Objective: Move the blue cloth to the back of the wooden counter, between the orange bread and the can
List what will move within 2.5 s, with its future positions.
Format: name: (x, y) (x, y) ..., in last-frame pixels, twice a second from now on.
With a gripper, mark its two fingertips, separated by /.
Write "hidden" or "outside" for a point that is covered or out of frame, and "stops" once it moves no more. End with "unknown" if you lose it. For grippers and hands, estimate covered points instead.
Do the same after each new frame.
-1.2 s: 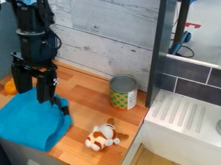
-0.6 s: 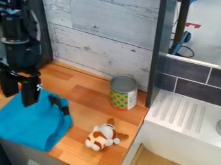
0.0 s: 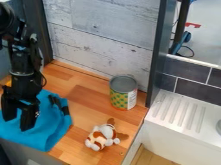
blue cloth: (35, 120) (35, 118) (50, 99) (60, 87) (63, 90) (65, 95)
black robot gripper: (10, 120)/(27, 130) (16, 121)/(32, 131) (35, 102)/(51, 109) (46, 91)/(63, 96) (45, 85)/(64, 92) (44, 80)/(63, 89)

